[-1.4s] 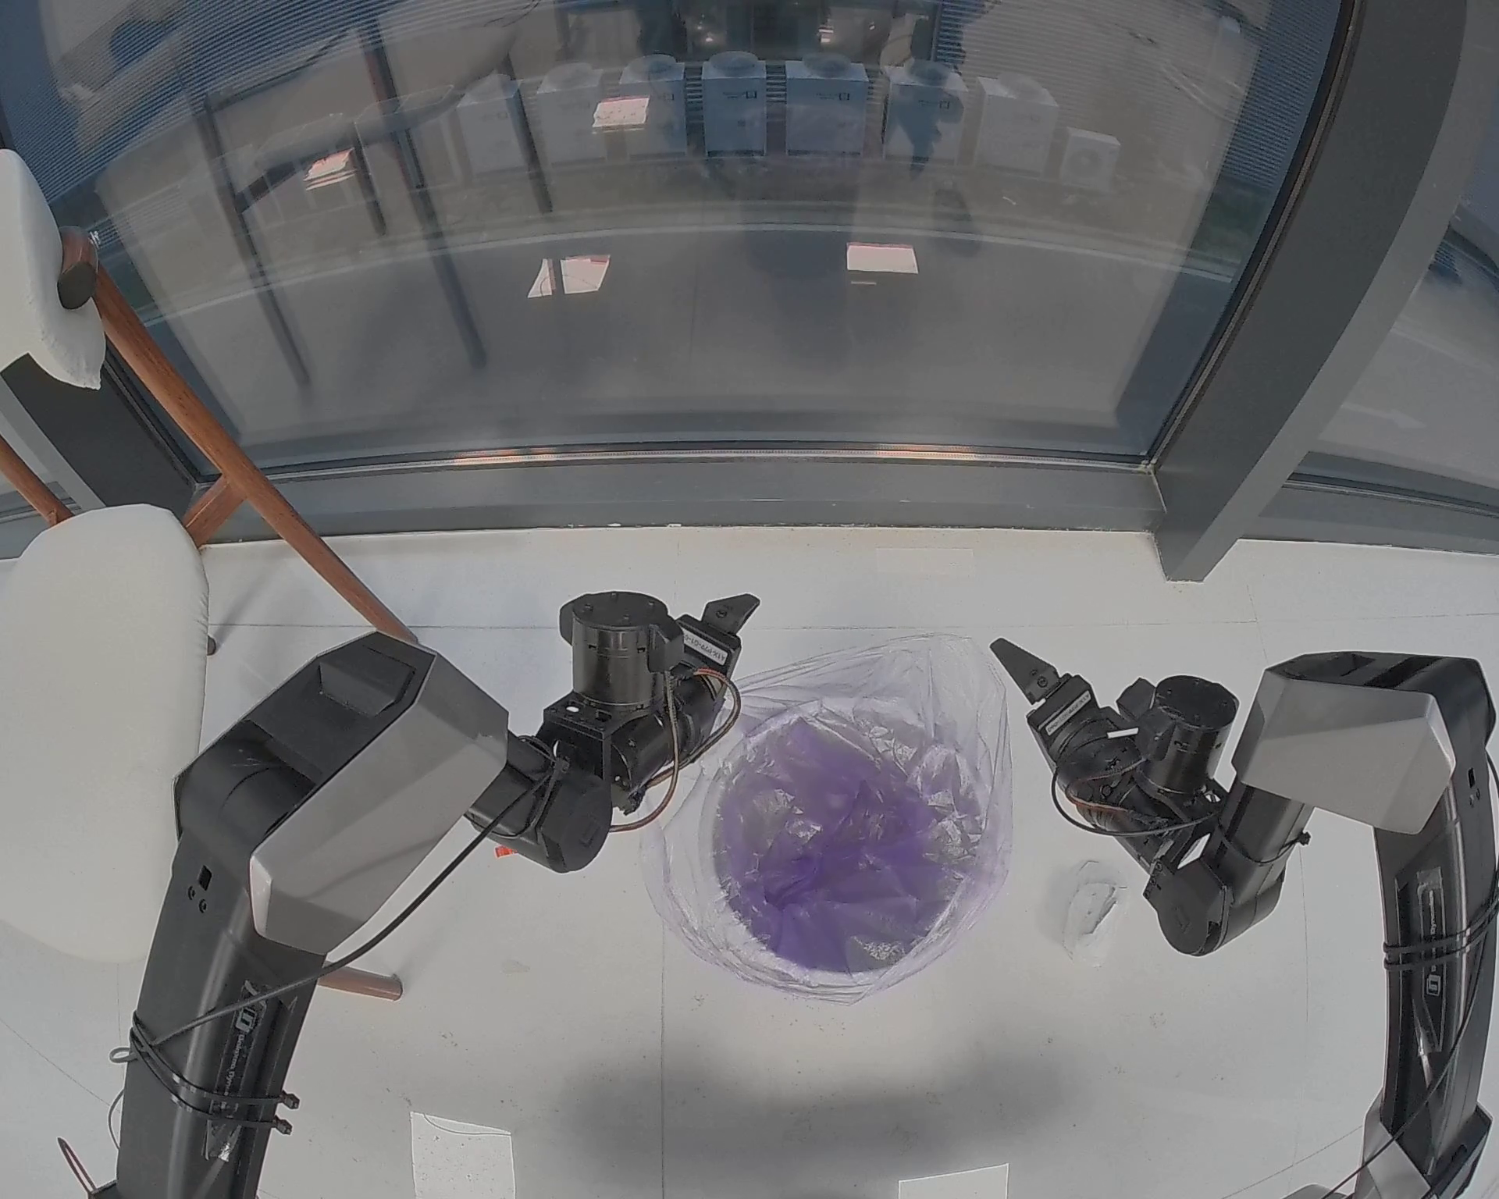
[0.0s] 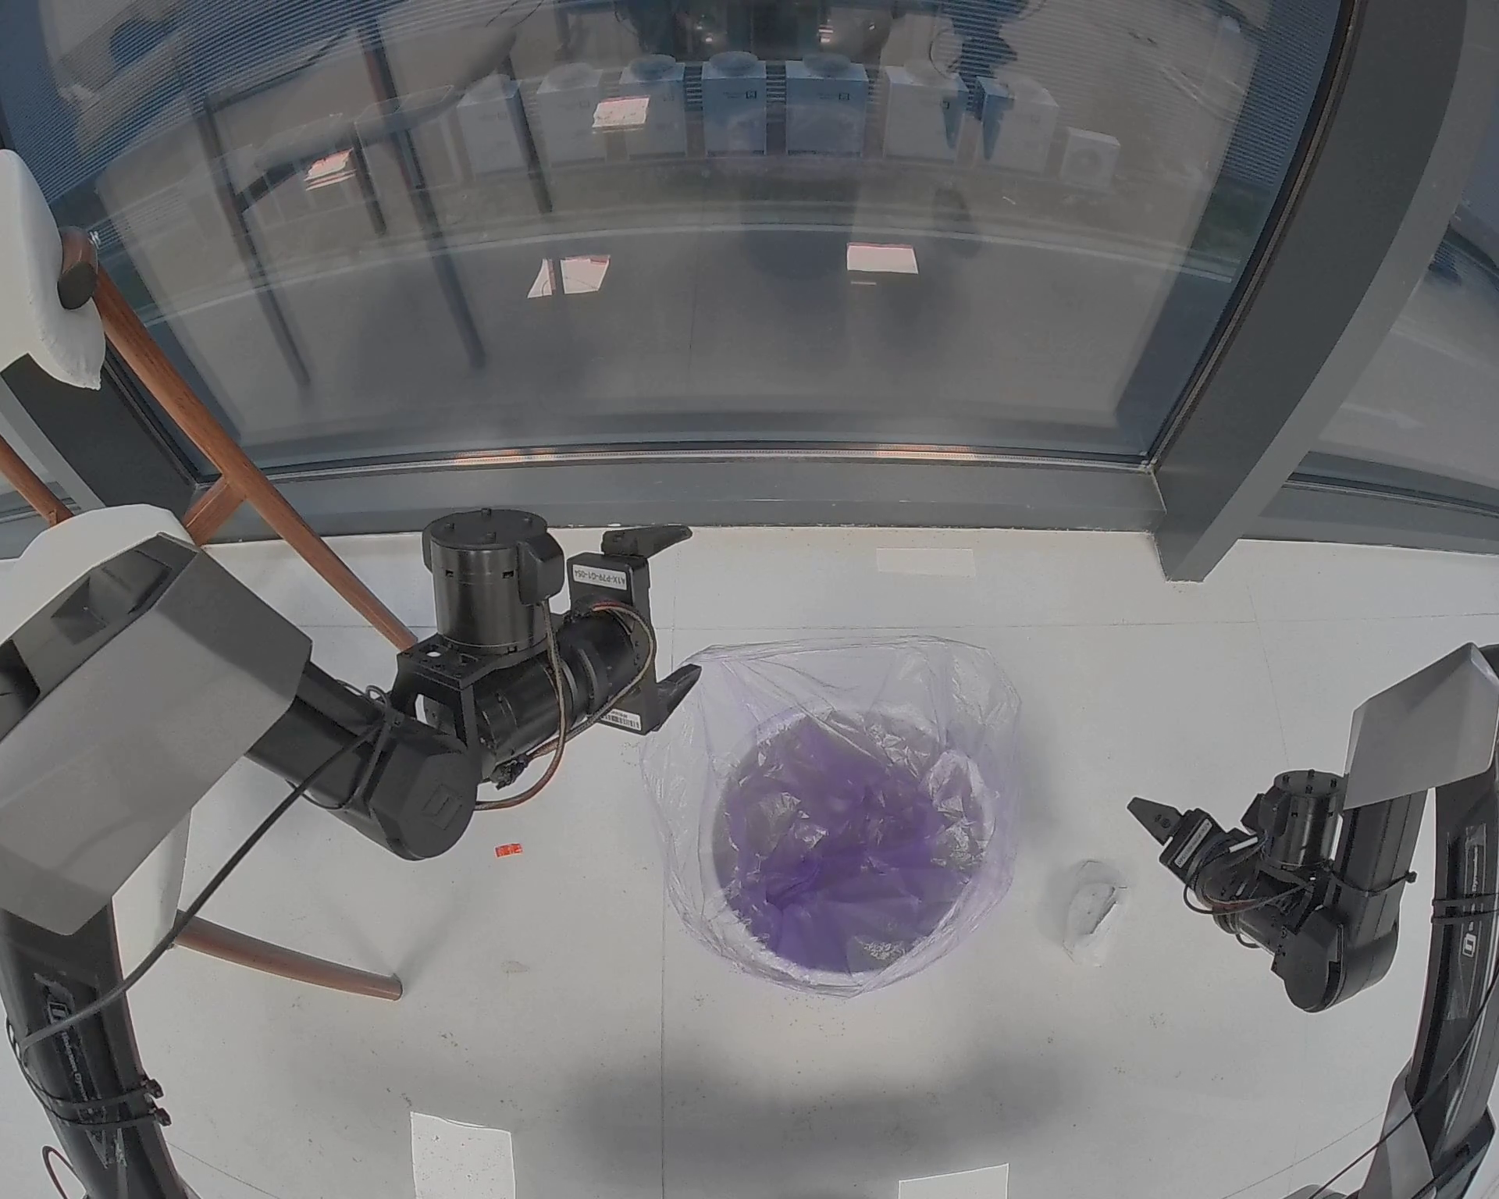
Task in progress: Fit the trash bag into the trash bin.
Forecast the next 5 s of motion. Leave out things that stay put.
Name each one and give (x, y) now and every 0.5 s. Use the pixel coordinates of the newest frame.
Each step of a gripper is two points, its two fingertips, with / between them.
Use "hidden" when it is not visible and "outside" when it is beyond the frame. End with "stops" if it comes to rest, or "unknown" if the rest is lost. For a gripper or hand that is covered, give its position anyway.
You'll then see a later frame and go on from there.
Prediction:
robot's left gripper: (695, 670)/(686, 541) (712, 750)/(753, 628) (706, 754)/(746, 632) (707, 754)/(748, 630) (703, 772)/(745, 650) (707, 775)/(749, 655) (706, 778)/(749, 659) (705, 786)/(749, 668) (706, 790)/(750, 673) (708, 790)/(753, 672) (719, 777)/(762, 660)
robot's right gripper: (1132, 811)/(1185, 863) (1041, 871)/(1105, 909) (951, 900)/(1027, 928) (927, 850)/(1019, 905) (911, 836)/(1015, 881) (917, 869)/(1021, 905) (1022, 912)/(1027, 914) (1015, 927)/(1020, 929) (978, 881)/(1059, 917) (1005, 757)/(1084, 825) (987, 704)/(990, 707)

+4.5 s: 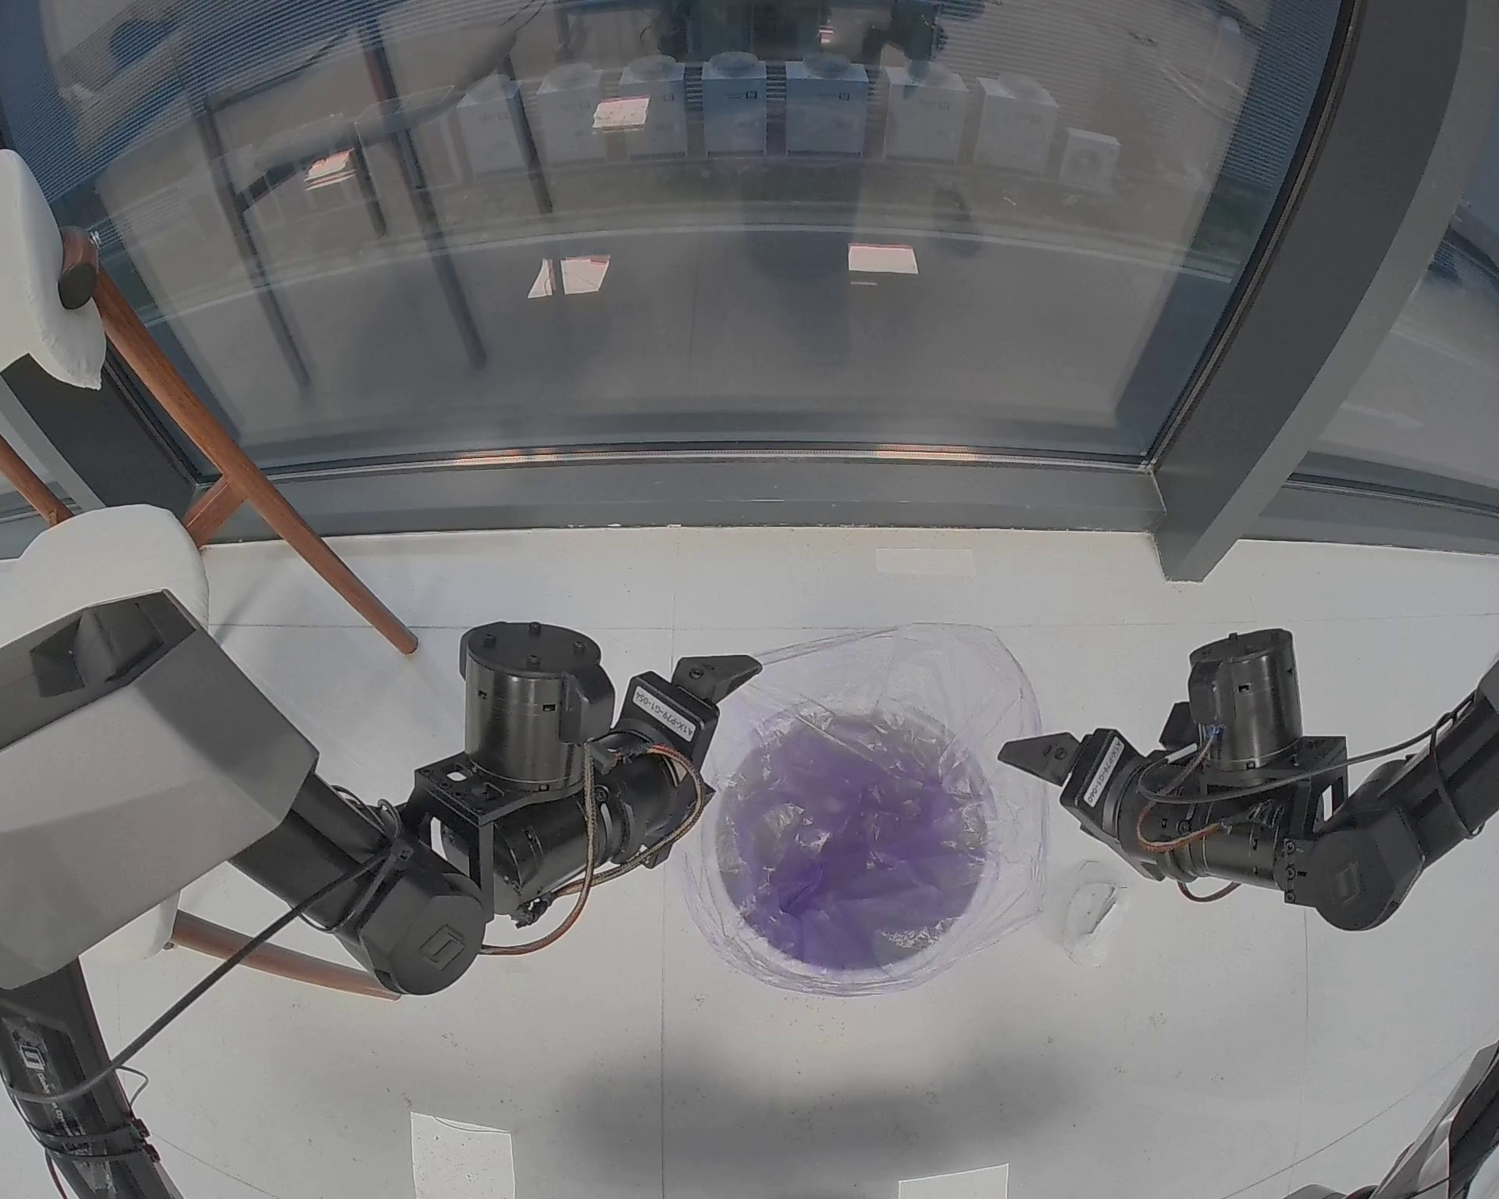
purple translucent trash bag: (855, 810) (855, 808) (850, 812) (846, 816) (847, 819) (845, 817) (843, 815) (843, 815) (841, 794) (839, 740) (836, 735)
round white-rimmed trash bin: (852, 838) (852, 838) (852, 838) (852, 838) (852, 838) (852, 838) (852, 838) (852, 838) (850, 815) (846, 756) (846, 752)
crumpled white paper: (1089, 913) (1089, 913) (1089, 913) (1089, 913) (1089, 913) (1089, 913) (1089, 913) (1089, 913) (1089, 897) (1082, 857) (1082, 857)
robot's left gripper: (708, 790)/(753, 672) (719, 777)/(762, 660) (690, 731)/(718, 618) (670, 743)/(694, 644) (666, 757)/(690, 659) (613, 743)/(634, 631) (545, 770)/(560, 645) (539, 801)/(555, 677) (526, 776)/(529, 650) (515, 783)/(517, 659) (516, 784)/(519, 660)
robot's right gripper: (1005, 757)/(1084, 825) (987, 704)/(990, 707) (996, 670)/(998, 673) (979, 699)/(981, 702) (973, 703)/(976, 706) (1085, 697)/(1087, 701) (1124, 813)/(1192, 854) (1094, 919)/(1175, 933) (1086, 810)/(1162, 831) (1071, 803)/(1148, 824) (1057, 783)/(1136, 803)

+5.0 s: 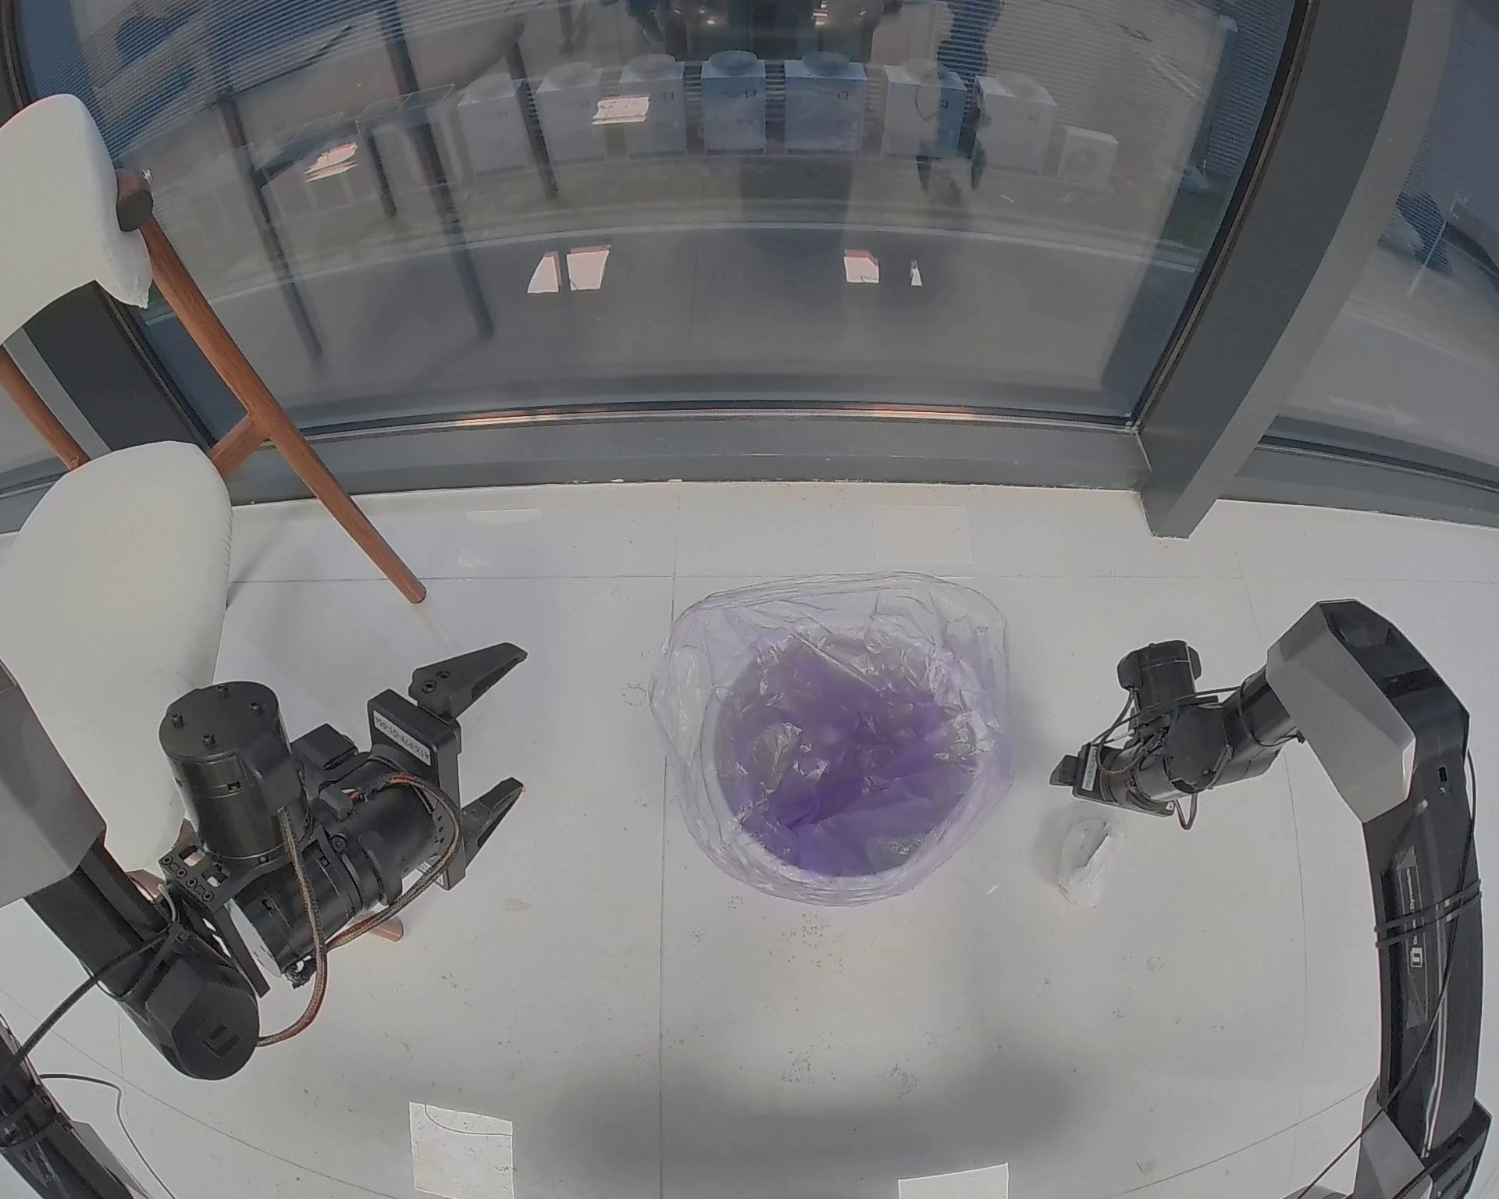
crumpled white paper: (1082, 857) (1082, 857) (1088, 837) (1106, 773) (1012, 727) (922, 700) (860, 744) (848, 788) (843, 806) stops
robot's left gripper: (516, 784)/(519, 660) (518, 789)/(522, 665) (523, 796)/(529, 674) (520, 798)/(530, 678) (506, 784)/(520, 667) (486, 739)/(494, 623) (432, 663)/(439, 550) (304, 594)/(319, 494) (211, 548)/(205, 455) (107, 733)/(79, 698) (71, 908)/(121, 952)
robot's right gripper: (1057, 783)/(1136, 803) (1056, 816)/(1134, 829) (1068, 829)/(1114, 837) (1106, 775)/(1113, 776) (1093, 580)/(1101, 583) (907, 660)/(916, 663) (857, 718)/(866, 720) (832, 748)/(889, 761) (895, 596)/(990, 642) (1253, 550)/(1321, 609) (1447, 780)/outside

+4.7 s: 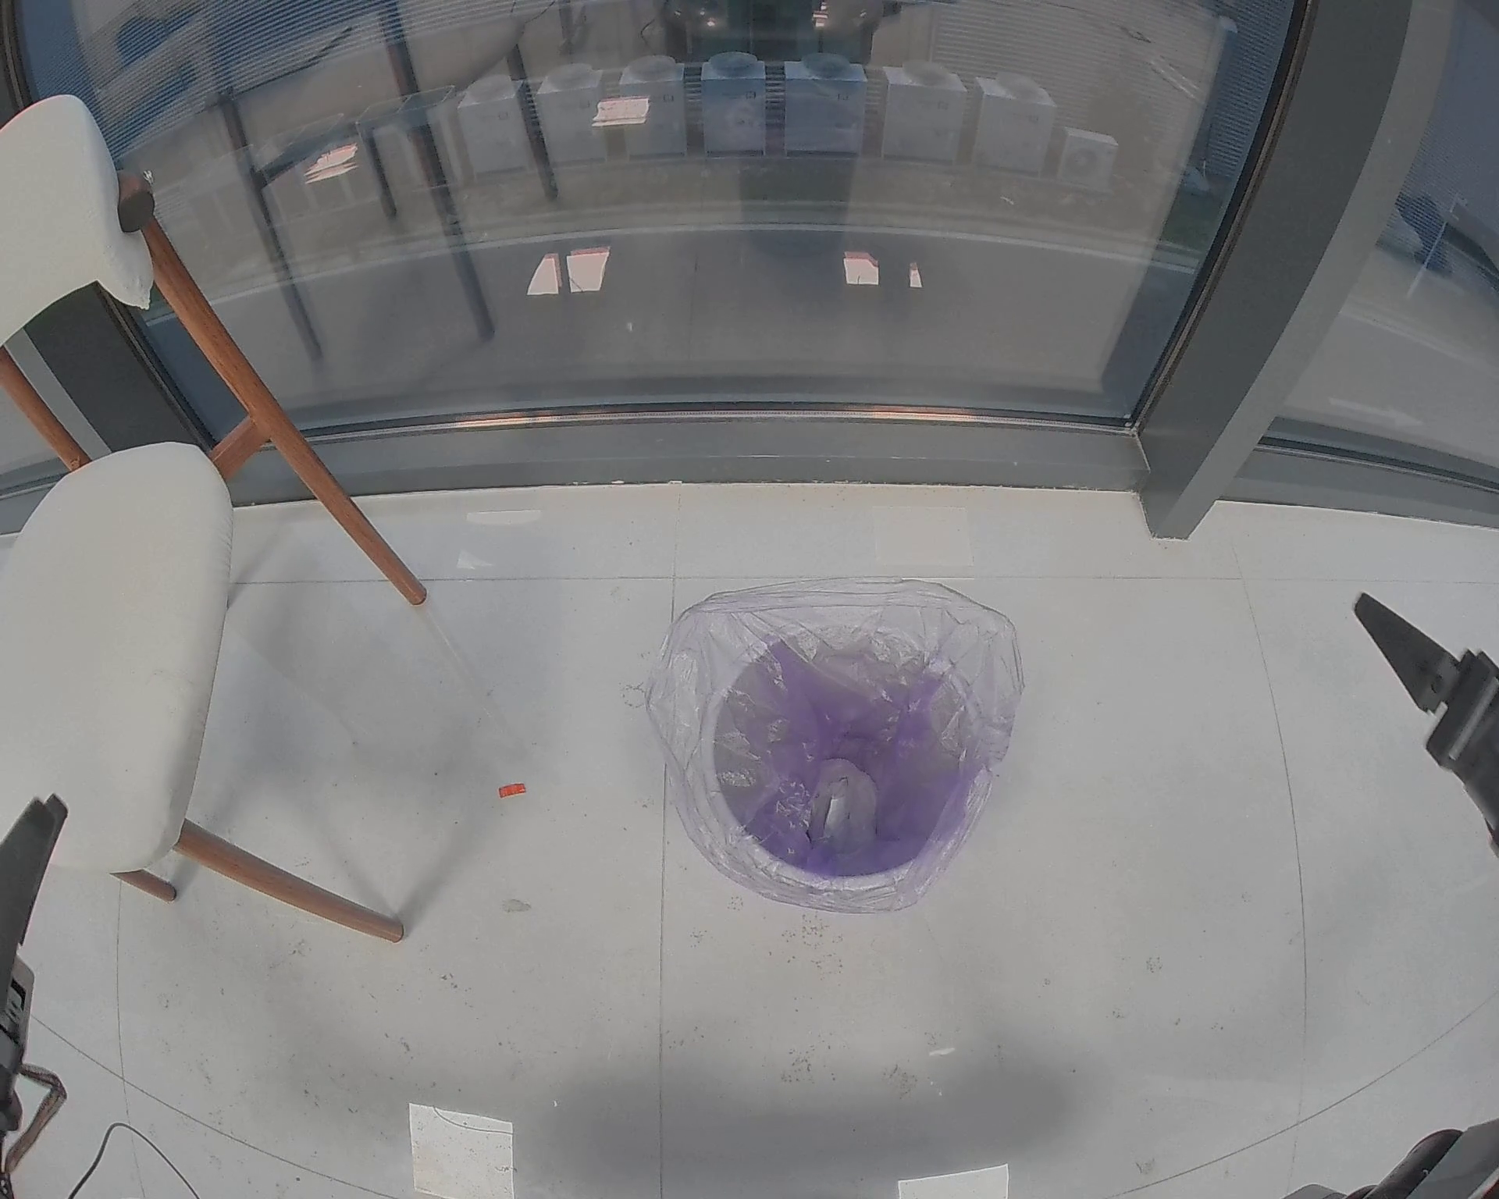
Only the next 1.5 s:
robot's left gripper: (63, 805)/(51, 812) (90, 972)/(175, 1024) (79, 1009)/(190, 1068) (75, 1009)/(180, 1064)
robot's right gripper: (1364, 609)/(1421, 654) (1443, 907)/outside (1418, 992)/(1493, 946) (1418, 993)/(1494, 947)

